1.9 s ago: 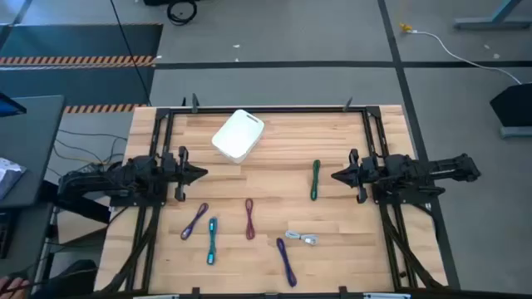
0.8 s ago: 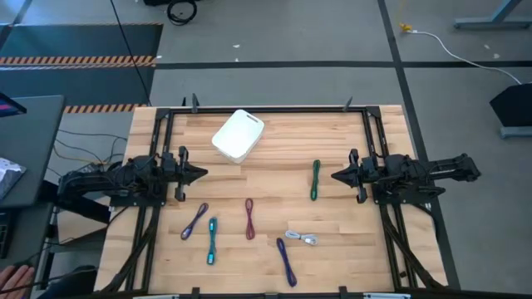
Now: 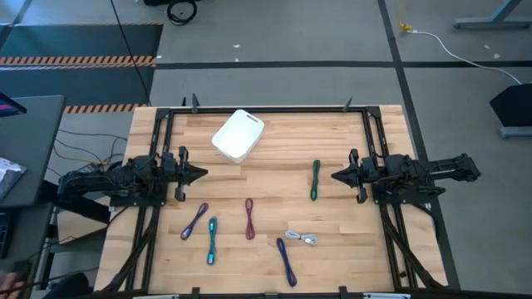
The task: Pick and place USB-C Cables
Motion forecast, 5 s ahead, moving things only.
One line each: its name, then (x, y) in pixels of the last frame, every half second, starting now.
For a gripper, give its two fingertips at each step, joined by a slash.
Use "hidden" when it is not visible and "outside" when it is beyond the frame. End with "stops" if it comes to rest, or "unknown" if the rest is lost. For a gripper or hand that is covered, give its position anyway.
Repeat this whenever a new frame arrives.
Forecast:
robot's left gripper: (208, 172)/(208, 173) (208, 172)/(208, 173) (208, 172)/(208, 173) (208, 172)/(208, 173) (208, 172)/(208, 173) (208, 172)/(208, 173) (208, 171)/(208, 173) (207, 170)/(206, 171) (204, 158)/(205, 161) (203, 149)/(205, 160) (209, 151)/(212, 162)
robot's right gripper: (331, 176)/(331, 175) (331, 176)/(331, 175) (331, 176)/(331, 175) (331, 176)/(331, 175) (331, 176)/(331, 175) (331, 176)/(331, 175) (333, 173)/(333, 172) (338, 167)/(338, 166) (328, 171)/(327, 164) (307, 173)/(307, 156) (321, 183)/(312, 170)

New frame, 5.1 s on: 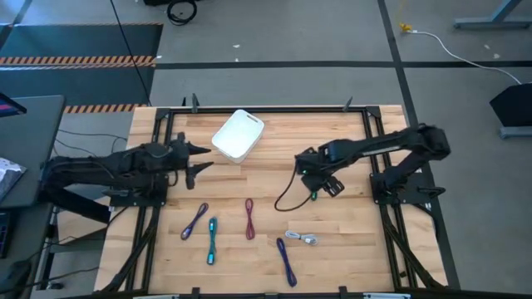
green coiled cable: (315, 180) (315, 180) (315, 180) hidden hidden hidden hidden (241, 139) (243, 138) (245, 141) (247, 142)
robot's right gripper: (321, 185)/(311, 173) (319, 185)/(308, 177) (317, 183)/(312, 178) (314, 184)/(310, 180) (304, 178)/(303, 178) (268, 152)/(268, 151) (243, 142)/(243, 141) (238, 140)/(238, 140) (242, 138)/(241, 137) (245, 140)/(241, 133) (256, 147)/(253, 138)

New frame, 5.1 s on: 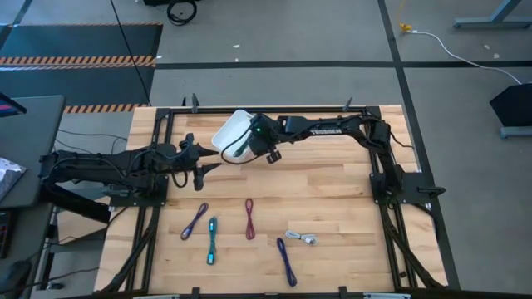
green coiled cable: (248, 142) (249, 145) (251, 149) (253, 152) (256, 157) stops
white plastic bin: (238, 135) (240, 137) (243, 139) (246, 141) (251, 145) stops
robot's left gripper: (219, 153)/(222, 163) (219, 153)/(222, 163) (219, 153)/(222, 164) (219, 153)/(222, 164) (219, 153)/(222, 164) (219, 153)/(222, 164) (219, 155)/(222, 164) (216, 188)/(217, 195) (193, 207)/(199, 212) (189, 215)/(195, 222) (194, 218)/(199, 225)
robot's right gripper: (258, 147)/(254, 138) (255, 145)/(252, 137) (260, 151)/(256, 143) (261, 163)/(258, 156) (260, 168)/(256, 160) (267, 173)/(265, 163) (287, 203)/(287, 193) (297, 218)/(296, 208) (302, 216)/(300, 207) (301, 206)/(299, 198) (302, 206)/(300, 197)

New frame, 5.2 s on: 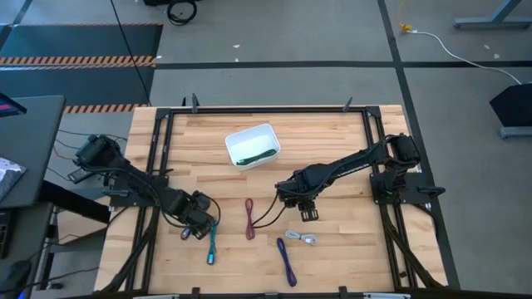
purple coiled cable: (194, 221) (194, 219) (206, 206) hidden hidden (248, 143) (250, 145) (251, 147) stops
robot's left gripper: (194, 217)/(200, 224) (198, 218)/(199, 219) (213, 210)/(213, 211) (238, 171)/(238, 172) (251, 143)/(252, 145) (252, 143)/(253, 145) (253, 146)/(254, 150) (251, 145)/(254, 152) (236, 171)/(239, 179) (215, 208)/(220, 214) (206, 230)/(213, 235)
robot's right gripper: (303, 206)/(301, 197) (304, 206)/(303, 197) (308, 205)/(307, 196) (316, 205)/(315, 196) (316, 208)/(315, 199) (315, 208)/(314, 199) (315, 208)/(313, 199) (314, 208)/(313, 199) (307, 206)/(305, 198) (294, 202)/(292, 193) (286, 200)/(283, 191)

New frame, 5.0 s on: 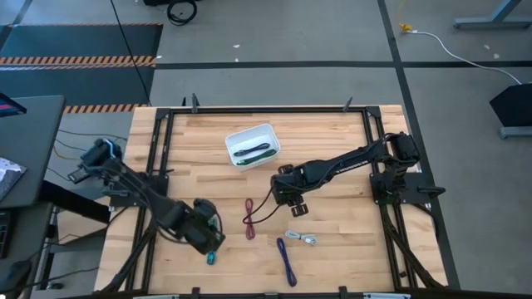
teal coiled cable: (212, 241) hidden hidden hidden hidden hidden (229, 194) (238, 164) (247, 134) (248, 137) (249, 140)
robot's left gripper: (206, 230)/(213, 235) (211, 246)/(219, 250) (208, 242)/(216, 245) (210, 240)/(218, 244) (214, 239)/(217, 240) (221, 224)/(223, 225) (230, 194)/(231, 195) (240, 152)/(241, 153) (250, 134)/(251, 136) (250, 137)/(250, 138) (250, 140)/(250, 142)

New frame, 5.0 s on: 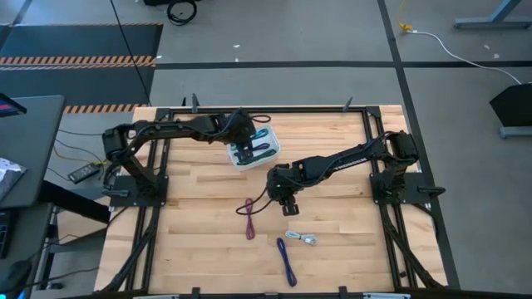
teal coiled cable: (249, 140) (249, 140) (254, 150) stops
robot's left gripper: (250, 140)/(250, 142) (251, 139)/(252, 143) (249, 137)/(252, 144) (241, 144)/(244, 151) (230, 157)/(235, 169) (230, 167)/(235, 179) (230, 168)/(235, 180) (230, 173)/(234, 185) (230, 179)/(233, 192) stops
robot's right gripper: (277, 202)/(276, 193) (277, 203)/(275, 194) (278, 203)/(276, 194) (280, 202)/(278, 193) (297, 206)/(296, 198) (307, 230)/(306, 221) (300, 240)/(301, 230) (298, 244)/(299, 232) (299, 241)/(301, 229) (303, 241)/(304, 230) (303, 235)/(304, 228)

